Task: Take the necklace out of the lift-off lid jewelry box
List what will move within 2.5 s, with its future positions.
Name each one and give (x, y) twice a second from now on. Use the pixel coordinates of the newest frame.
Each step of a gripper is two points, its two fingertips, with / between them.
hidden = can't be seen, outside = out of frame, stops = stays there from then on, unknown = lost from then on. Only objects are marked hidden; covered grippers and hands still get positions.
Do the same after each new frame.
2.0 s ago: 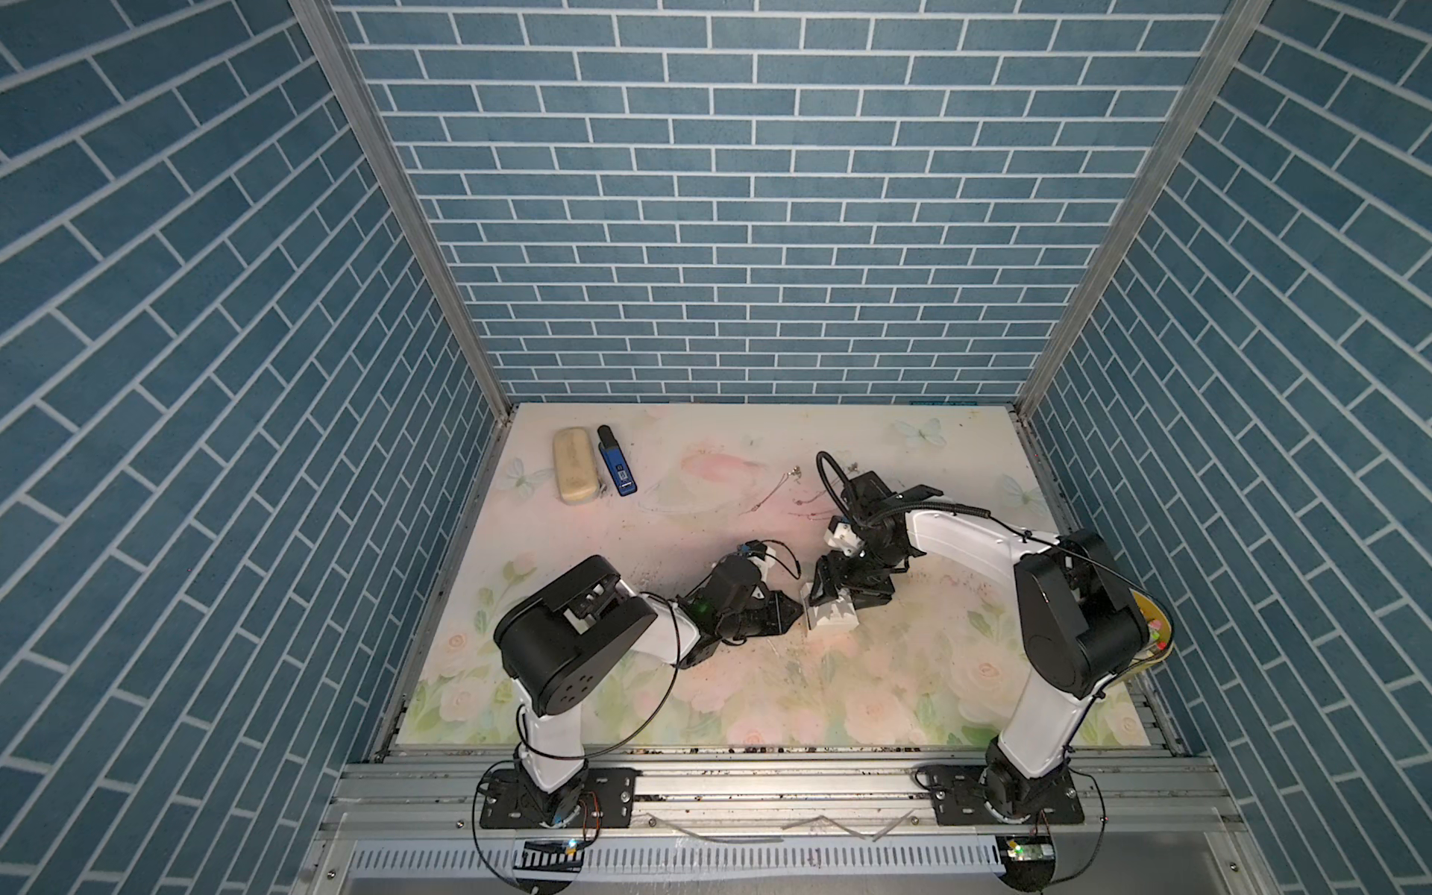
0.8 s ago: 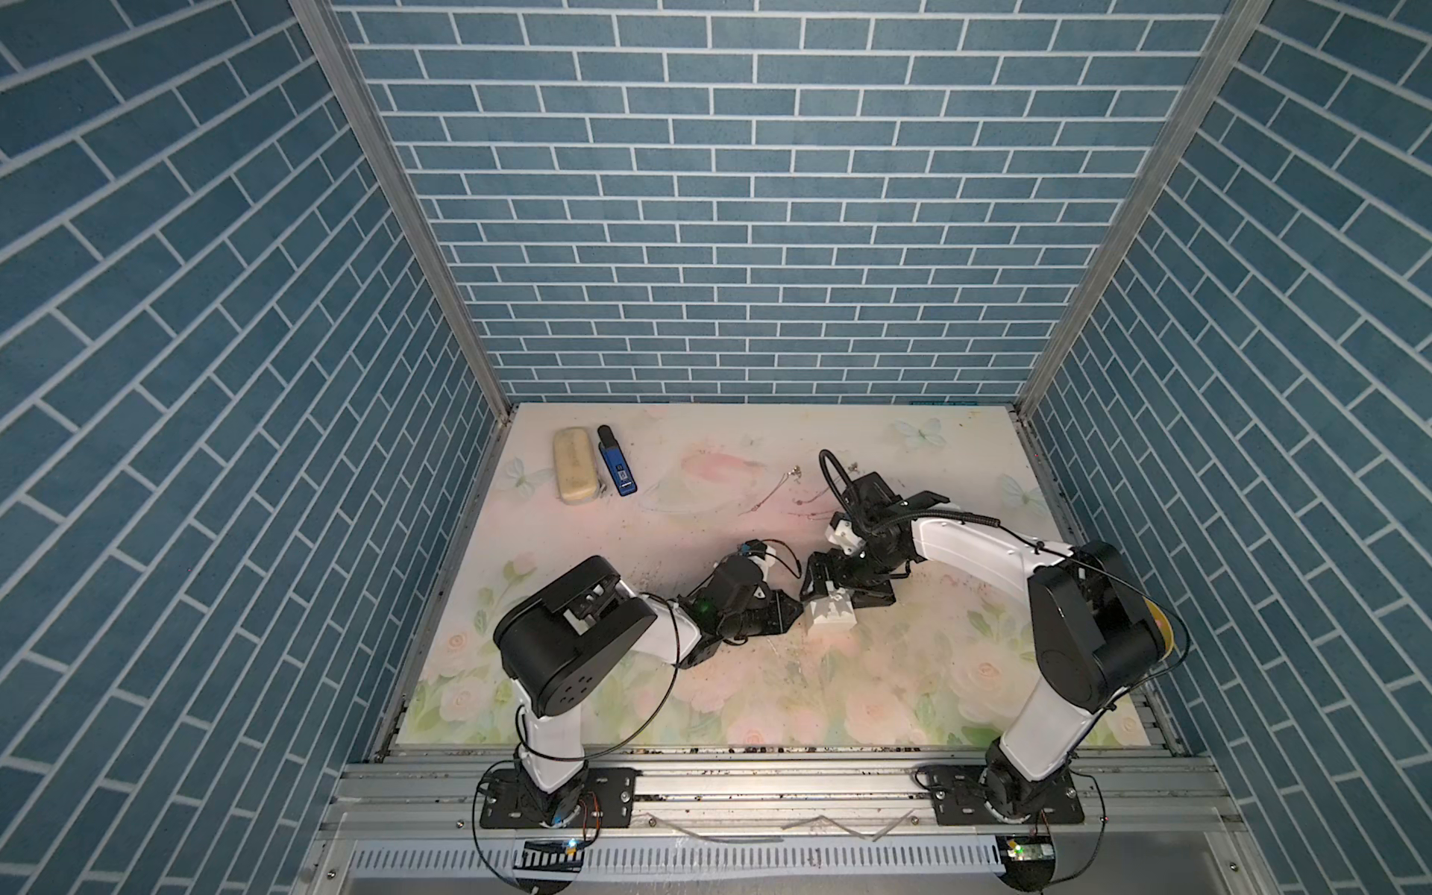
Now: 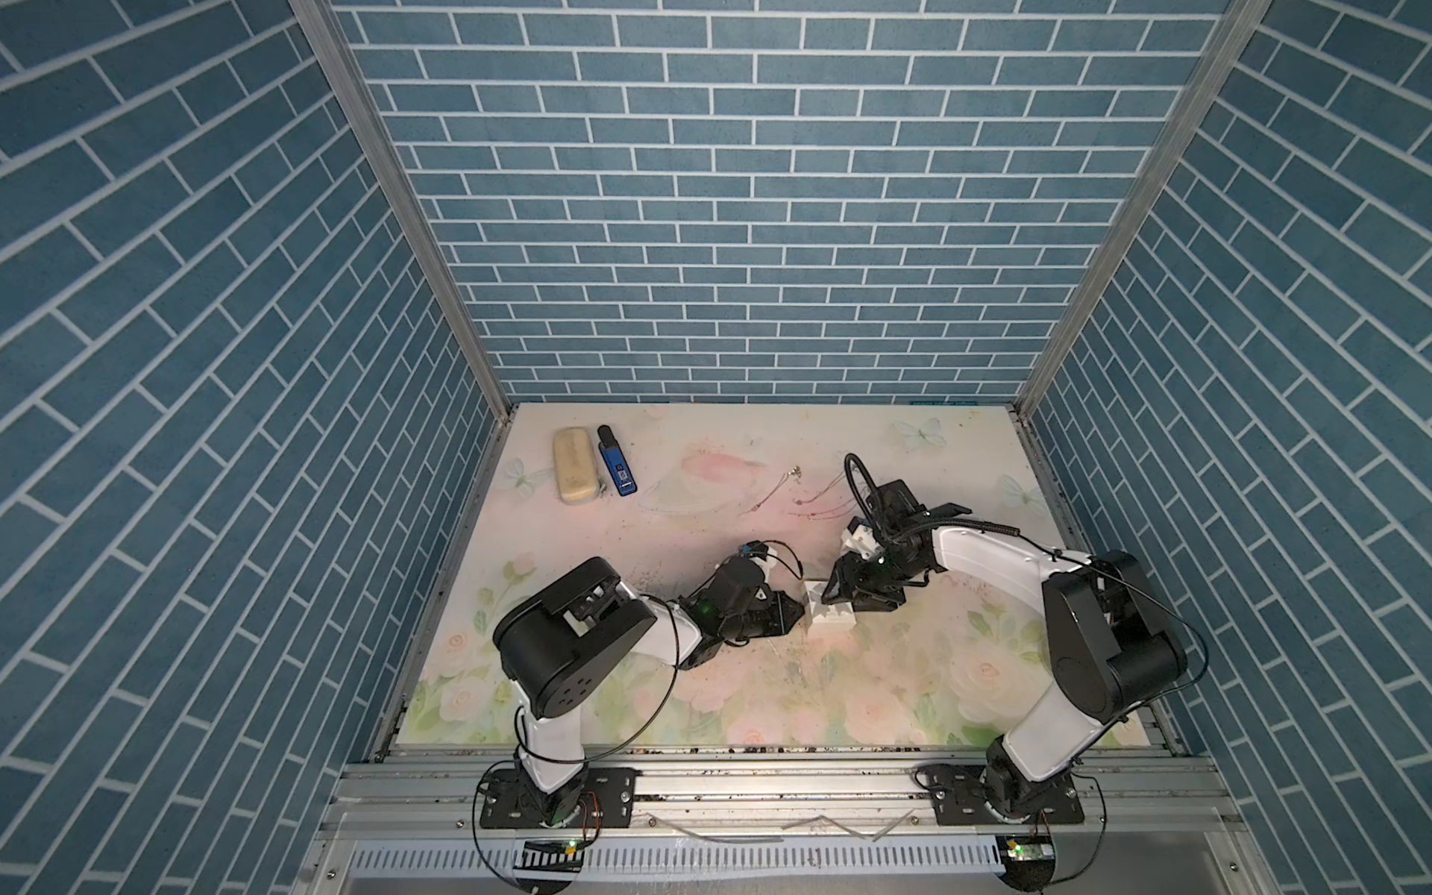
robot's left gripper: (798, 612)/(804, 611) (797, 609)/(805, 608) (762, 588)/(779, 588) (640, 490)/(697, 499) (577, 536)/(633, 546) (556, 526)/(611, 529)
robot's right gripper: (823, 601)/(848, 608) (824, 613)/(852, 617) (830, 606)/(866, 607) (901, 538)/(961, 535) (969, 538)/(1028, 548) (958, 538)/(1011, 548)

